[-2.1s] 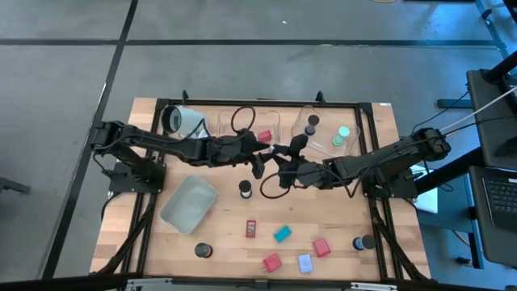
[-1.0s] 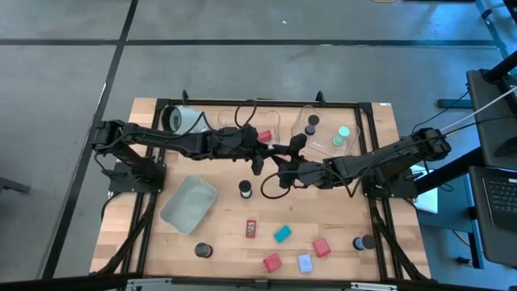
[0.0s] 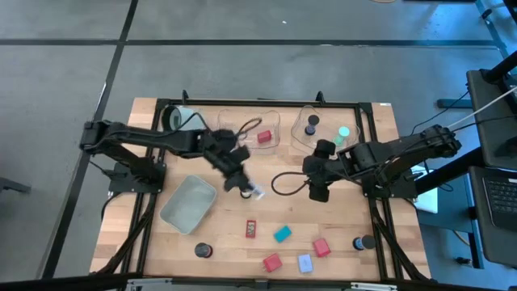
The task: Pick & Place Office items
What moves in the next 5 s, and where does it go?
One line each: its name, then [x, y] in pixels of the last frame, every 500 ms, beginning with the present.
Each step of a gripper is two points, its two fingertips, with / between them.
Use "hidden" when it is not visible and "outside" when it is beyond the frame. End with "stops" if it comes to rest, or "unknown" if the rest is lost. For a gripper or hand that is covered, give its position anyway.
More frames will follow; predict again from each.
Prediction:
robot's left gripper: [251, 188]/[251, 190] [190, 190]/[192, 192] [192, 194]/[194, 197] [194, 194]/[197, 201] [198, 183]/[202, 192] [207, 174]/[212, 185] [201, 174]/[205, 183] [196, 172]/[201, 181] stops
robot's right gripper: [305, 181]/[308, 162] [304, 180]/[307, 161] [303, 179]/[308, 161] [304, 181]/[307, 163] [304, 186]/[308, 168] [276, 190]/[278, 171] [255, 204]/[252, 187] [246, 200]/[244, 180] [241, 195]/[241, 176] [241, 195]/[241, 176] [241, 191]/[242, 180]

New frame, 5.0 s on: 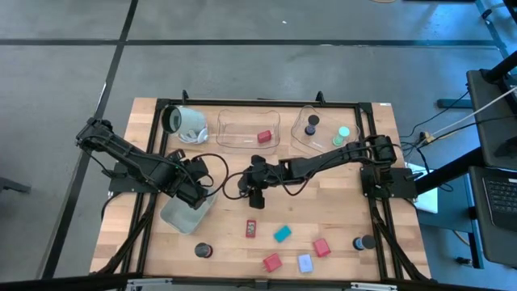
white bottle with black cap: [244, 187] [253, 177] hidden hidden hidden hidden hidden hidden hidden hidden [321, 128]
robot's left gripper: [195, 172]/[200, 181] [194, 171]/[199, 181] [195, 172]/[200, 181] [200, 166]/[205, 176] [202, 164]/[207, 174] stops
robot's right gripper: [241, 191]/[242, 180] [248, 184]/[249, 173] [274, 161]/[277, 149] [306, 132]/[313, 123] [316, 132]/[324, 125] [321, 126]/[330, 120] [320, 125]/[329, 119] [320, 126]/[329, 122] [316, 126]/[325, 121] [313, 126]/[327, 118] [319, 141]/[331, 133]

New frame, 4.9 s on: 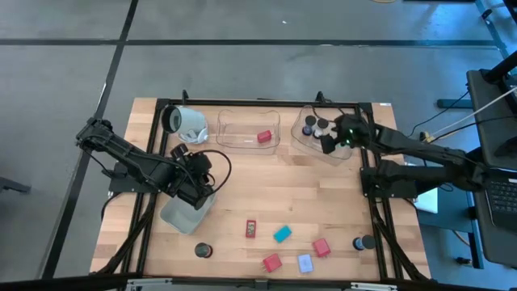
small red box: [322, 247] [322, 247] [322, 247] hidden hidden hidden [326, 241] hidden [313, 219] hidden hidden
robot's right gripper: [319, 137]/[331, 130] [314, 173]/[322, 165] [319, 228]/[323, 213] [319, 249]/[329, 238] [315, 247]/[328, 239] [320, 246]/[329, 238] [315, 236]/[321, 225] [303, 221]/[309, 209] [310, 222]/[319, 208] stops

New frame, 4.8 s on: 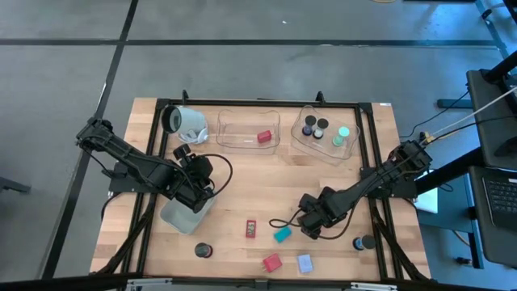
small red box: hidden hidden [283, 185] [277, 172] [266, 159] [260, 156] [259, 156] [256, 153] [250, 150] hidden hidden
robot's left gripper: [206, 162]/[211, 171] [206, 162]/[211, 171] [226, 166]/[231, 176] [249, 159]/[256, 172] [257, 152]/[264, 163] [259, 154]/[264, 162] [260, 154]/[263, 158] [258, 153]/[261, 158] [245, 134]/[249, 139] [246, 130]/[250, 135] [248, 134]/[251, 139]
robot's right gripper: [311, 221]/[319, 207] [313, 219]/[318, 209] [289, 203]/[292, 191] [277, 174]/[280, 163] [264, 162]/[266, 152] [257, 161]/[260, 150] [258, 161]/[260, 149] [265, 177]/[269, 153] [295, 173]/[302, 153] [305, 179]/[310, 160] [301, 181]/[307, 163]

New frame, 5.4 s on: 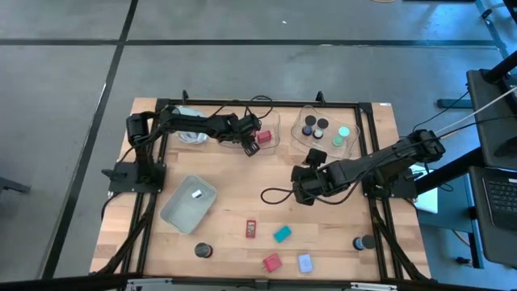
teal eraser: [282, 234] [282, 234] [282, 234] [282, 234] [282, 234] [283, 233] [281, 209] [280, 168] [276, 160] [272, 152] [272, 150]
robot's left gripper: [247, 134]/[252, 140] [243, 127]/[249, 136] [248, 139]/[252, 148] [248, 168]/[250, 179] [247, 170]/[249, 181] [247, 170]/[249, 181] [246, 170]/[250, 182] [258, 158]/[264, 169] [267, 151]/[274, 160] [270, 149]/[274, 156] [272, 153]/[273, 155]
robot's right gripper: [298, 182]/[303, 164] [298, 186]/[302, 167] [291, 206]/[291, 186] [288, 237]/[280, 218] [289, 236]/[280, 220] [288, 234]/[283, 226] [287, 215]/[286, 206] [285, 169]/[287, 160] [277, 156]/[280, 147] [276, 156]/[278, 147] [276, 152]/[278, 143]

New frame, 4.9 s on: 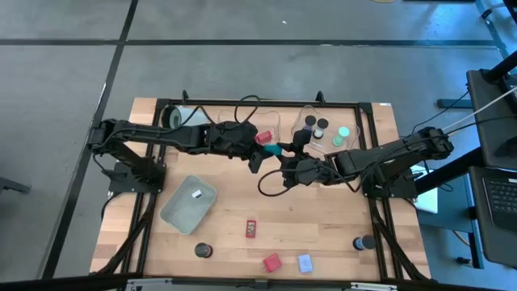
teal eraser: [272, 150] [269, 154] [254, 167] hidden hidden hidden hidden hidden [192, 202] stops
robot's left gripper: [272, 153]/[273, 155] [272, 154]/[273, 156] [252, 170]/[253, 172] [204, 197]/[206, 200] [186, 207]/[188, 209] [189, 206]/[191, 208] [189, 204]/[193, 208] [185, 201]/[191, 206] [210, 189]/[215, 195] [233, 191]/[241, 200] [247, 211]/[257, 219]
robot's right gripper: [276, 152]/[278, 143] [276, 161]/[277, 146] [293, 176]/[296, 157] [295, 175]/[298, 158] [295, 174]/[298, 157] [295, 174]/[298, 157] [295, 174]/[298, 157] [295, 179]/[298, 162] [287, 198]/[282, 181] [295, 189]/[296, 172] [300, 184]/[303, 167]

